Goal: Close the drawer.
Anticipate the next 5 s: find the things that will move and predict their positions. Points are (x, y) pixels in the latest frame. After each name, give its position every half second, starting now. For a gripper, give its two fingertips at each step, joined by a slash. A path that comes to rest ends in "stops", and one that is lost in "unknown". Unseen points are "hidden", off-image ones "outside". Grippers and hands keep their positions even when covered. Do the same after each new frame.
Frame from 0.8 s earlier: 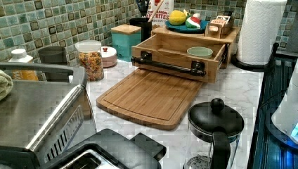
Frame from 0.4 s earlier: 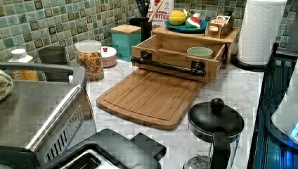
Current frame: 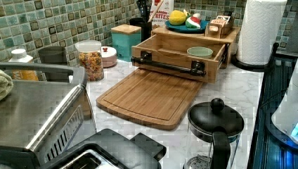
wooden drawer with black handle: (179, 57) (179, 57) (179, 57) (179, 57) (179, 57) (179, 57) (179, 57) (179, 57) (179, 57) (184, 52) (189, 47)
black robot gripper: (143, 16)/(145, 16) (138, 31)/(141, 31) (135, 47)/(138, 47) (136, 60)/(139, 59) (137, 68)/(140, 68) (139, 75)/(142, 75) (143, 77)/(147, 76) (148, 78)/(151, 78) (156, 77)/(160, 76) (164, 69)/(167, 68) (171, 62)/(174, 61)

